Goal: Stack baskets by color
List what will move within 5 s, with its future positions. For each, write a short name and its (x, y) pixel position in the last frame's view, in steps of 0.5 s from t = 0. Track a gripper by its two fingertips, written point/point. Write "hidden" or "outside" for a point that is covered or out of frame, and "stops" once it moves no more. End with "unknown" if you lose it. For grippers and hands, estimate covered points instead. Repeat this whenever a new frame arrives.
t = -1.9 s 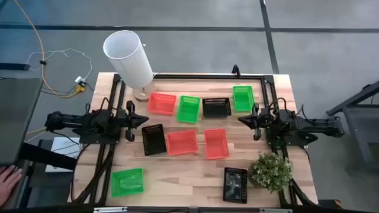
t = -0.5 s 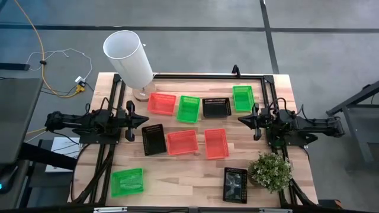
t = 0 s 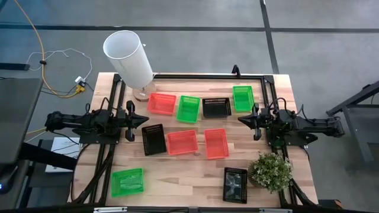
robot's right gripper: (238, 119)/(238, 119) (238, 119)/(238, 119) (238, 119)/(238, 119) (238, 119)/(238, 119) (238, 119)/(238, 119) (238, 119)/(238, 119) (239, 116)/(239, 116) (248, 96)/(249, 95) (250, 90)/(258, 88) (251, 91)/(259, 89) (249, 95)/(257, 95)

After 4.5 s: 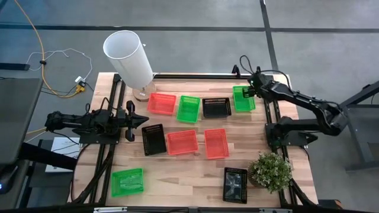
green plastic basket: (244, 98) (245, 98) (246, 97) (247, 96) (229, 97) (198, 105) (190, 104) (189, 104) (189, 106) stops
robot's right gripper: (251, 91)/(259, 89) (249, 95)/(257, 95) (250, 97)/(256, 97) (254, 93)/(254, 93) (243, 86)/(243, 86) (203, 103)/(203, 103) (196, 102)/(196, 102) (199, 102)/(199, 102) (197, 105)/(197, 105) stops

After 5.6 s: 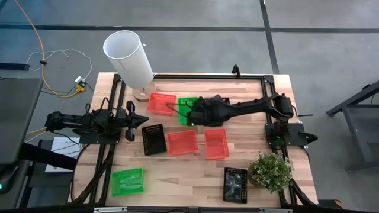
robot's left gripper: (149, 119)/(149, 119) (149, 119)/(149, 119) (149, 119)/(149, 119) (149, 118)/(149, 118) (148, 118)/(148, 118) (148, 118)/(148, 118) (148, 117)/(148, 117) (150, 116)/(148, 125) (162, 120)/(159, 132) (146, 149)/(144, 161) (132, 160)/(133, 172)
robot's right gripper: (199, 107)/(207, 102) (219, 114)/(226, 108) (221, 116)/(222, 107) (220, 115)/(222, 106) (218, 117)/(221, 108) (219, 111)/(219, 109) (219, 109)/(219, 109) stops

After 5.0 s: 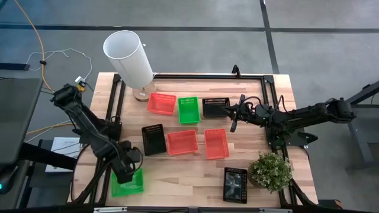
green plastic basket: (127, 182) (127, 182) (127, 181) (138, 175) (156, 160) (172, 130) (182, 110) (187, 105) (188, 108) stops
robot's left gripper: (132, 160)/(133, 172) (129, 164)/(131, 174) (127, 170)/(128, 172) (128, 171)/(128, 171) (164, 152)/(164, 152) (176, 109)/(176, 109) (176, 100)/(176, 100) (182, 104)/(182, 104) (182, 106)/(182, 106) stops

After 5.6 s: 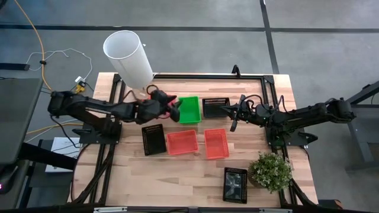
robot's left gripper: (177, 97)/(182, 101) (172, 113)/(173, 120) (164, 116)/(164, 123) (162, 113)/(162, 119) (155, 104)/(157, 110) (157, 111)/(158, 117) (158, 111)/(159, 118) stops
robot's right gripper: (220, 107)/(220, 107) (219, 108)/(219, 108) (219, 108)/(219, 108) (220, 107)/(220, 107) (219, 109)/(219, 109) (219, 108)/(219, 108) (219, 108)/(219, 108) (219, 109)/(219, 109) (213, 133)/(213, 127) (228, 163)/(229, 156) (233, 171)/(235, 164)

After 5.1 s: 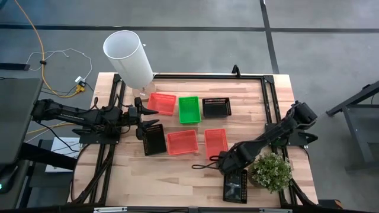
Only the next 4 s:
black plastic basket: (235, 185) (235, 186) (235, 188) (219, 170) (223, 106) (219, 104) stops
robot's right gripper: (234, 172)/(235, 165) (233, 174)/(234, 167) (235, 173)/(235, 172) (219, 155)/(219, 155) (233, 99)/(233, 99) (228, 100)/(228, 100) (229, 102)/(229, 102) stops

